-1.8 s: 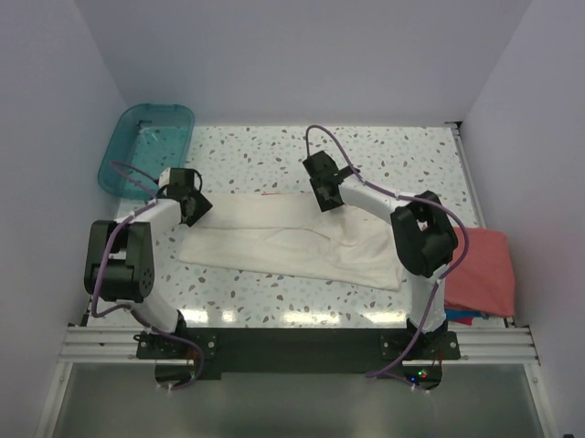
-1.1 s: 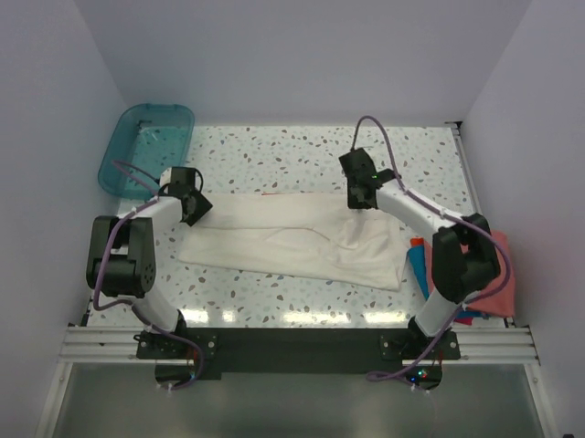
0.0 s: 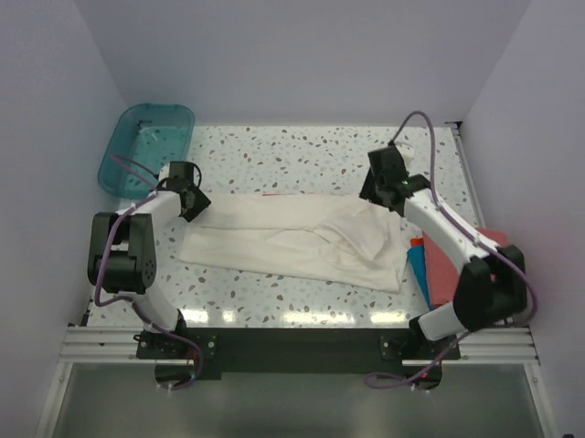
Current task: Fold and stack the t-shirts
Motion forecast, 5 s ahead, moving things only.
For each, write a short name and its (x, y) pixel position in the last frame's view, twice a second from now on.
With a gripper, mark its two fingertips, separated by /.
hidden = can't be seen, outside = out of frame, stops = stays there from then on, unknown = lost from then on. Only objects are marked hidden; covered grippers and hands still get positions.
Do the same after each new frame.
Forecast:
white t-shirt: (301, 235) (301, 235) (301, 235) (301, 235) (301, 235) (301, 235) (301, 235) (307, 230) (314, 217) stops
robot's left gripper: (197, 214)/(206, 206) (199, 213)/(207, 205) (200, 210)/(208, 202) (200, 210)/(206, 204) (200, 210)/(206, 204) (200, 210)/(206, 204) (200, 210)/(206, 204) (204, 208)/(207, 205) (208, 203)/(210, 201) (208, 185)/(217, 176) (218, 190)/(228, 183)
robot's right gripper: (368, 194)/(382, 199) (366, 192)/(376, 192) (385, 199)/(385, 199) (403, 183)/(403, 183) (379, 186)/(384, 187) (379, 189)/(386, 189) (386, 193)/(386, 193) (396, 185)/(396, 185) (387, 157)/(387, 157) (385, 150)/(402, 161) (364, 188)/(373, 189)

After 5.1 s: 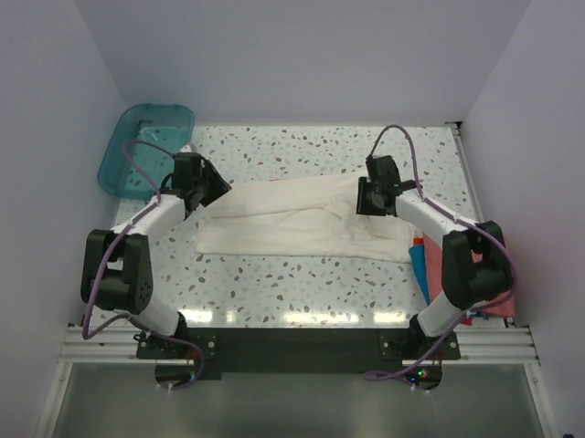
robot's left gripper: (220, 194)/(229, 186) (218, 192)/(229, 184) (218, 195)/(229, 187) (219, 196)/(229, 189) (219, 198)/(229, 190) (219, 198)/(230, 191) (219, 199)/(230, 192) (220, 201)/(230, 194) (219, 204)/(230, 197) stops
robot's right gripper: (359, 210)/(367, 211) (358, 221)/(368, 221) (352, 232)/(361, 230) (355, 226)/(365, 224) (357, 225)/(367, 223) (361, 224)/(363, 223) (359, 221)/(359, 221) (341, 228)/(341, 228) (329, 232)/(346, 230) (380, 223)/(397, 229) (379, 237)/(392, 243)

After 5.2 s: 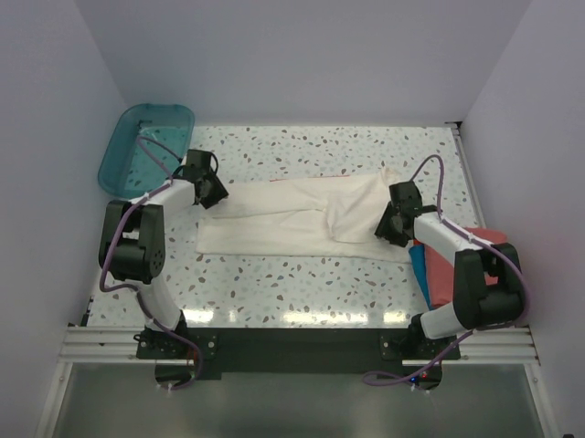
white t-shirt: (314, 218) (314, 218) (314, 218) (314, 218) (314, 218) (314, 218) (313, 211) (309, 216) (302, 226) stops
robot's left gripper: (218, 201)/(226, 196) (218, 202)/(226, 197) (218, 202)/(226, 196) (218, 201)/(226, 195) (219, 200)/(229, 193) (229, 189)/(238, 186) (218, 207)/(226, 205) (233, 247)/(241, 244) (252, 263)/(269, 258) (239, 239)/(251, 237) (237, 259)/(247, 258)
robot's right gripper: (380, 236)/(390, 241) (382, 237)/(387, 239) (386, 234)/(386, 234) (393, 237)/(393, 237) (388, 250)/(399, 256) (379, 213)/(392, 220) (366, 190)/(378, 196) (342, 155)/(355, 158) (296, 165)/(321, 159) (355, 141)/(372, 144) (338, 193)/(350, 195)

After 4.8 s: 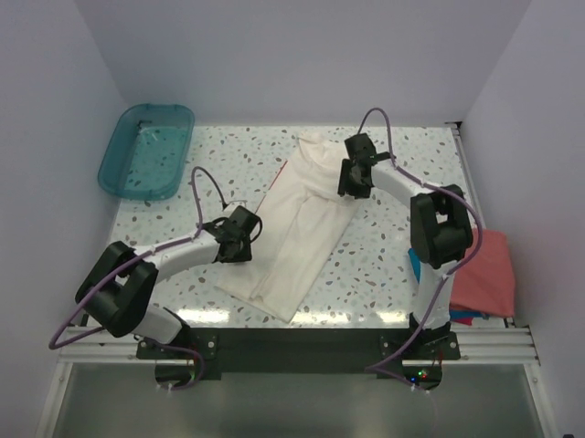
white t-shirt: (300, 224) (305, 216) (308, 210) (308, 210) (308, 210) (308, 210) (308, 217) (309, 221) (310, 209) (311, 195) (311, 190)
robot's left gripper: (235, 257)/(245, 256) (250, 261)/(260, 260) (252, 262)/(268, 260) (244, 279)/(257, 278) (241, 287)/(255, 286) (248, 287)/(257, 286) (256, 297)/(256, 297) (260, 304)/(260, 304) (269, 249)/(269, 249) (275, 204)/(275, 203) (265, 186)/(277, 181)
robot's right gripper: (343, 194)/(355, 196) (337, 170)/(350, 172) (348, 170)/(371, 174) (329, 282)/(350, 282) (322, 302)/(342, 304) (326, 302)/(330, 303) (338, 308)/(338, 308) (347, 307)/(347, 307) (345, 264)/(345, 264) (348, 214)/(348, 214) (342, 184)/(351, 188)

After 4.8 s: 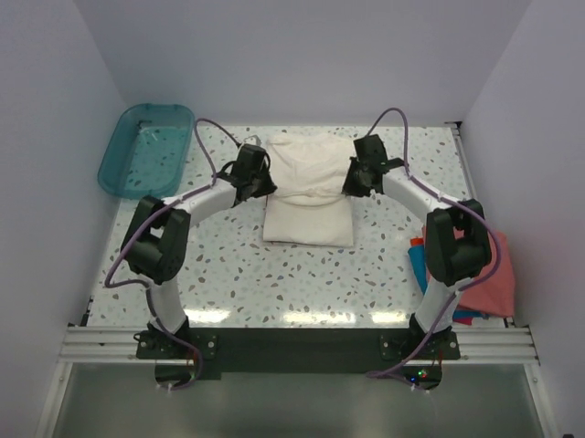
white t-shirt: (311, 190) (311, 190) (311, 192) (315, 204) (319, 227) stops
robot's left gripper: (272, 187)/(275, 186) (259, 181)/(268, 178) (289, 213)/(289, 213) (284, 253)/(284, 253) (270, 275)/(274, 274) (268, 258)/(271, 257) (272, 262)/(275, 261) (274, 262)/(277, 261) stops
robot's right gripper: (345, 191)/(346, 192) (342, 186)/(357, 190) (336, 219)/(344, 221) (339, 246)/(348, 247) (339, 253)/(355, 256) (286, 156)/(298, 152) (277, 172)/(288, 165) (275, 165)/(285, 158) (277, 171)/(285, 165) (283, 168)/(285, 167) (291, 161)/(304, 159)

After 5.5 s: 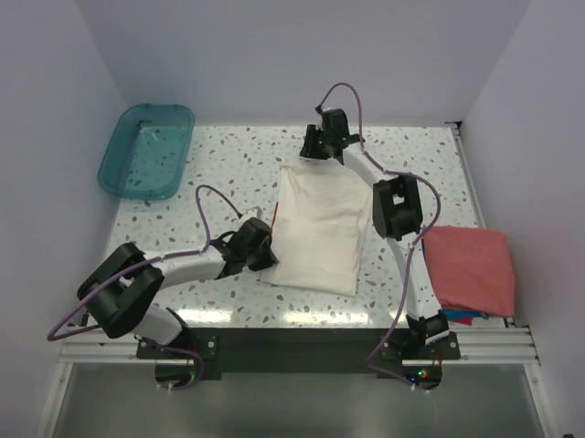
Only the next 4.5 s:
robot's right gripper: (301, 153)/(307, 154) (294, 156)/(303, 155) (273, 161)/(281, 154) (284, 160)/(290, 154) (283, 165)/(288, 159) (282, 166)/(285, 164) (292, 164)/(292, 164) (295, 157)/(295, 157) (294, 149)/(303, 154) (320, 149)/(332, 153)

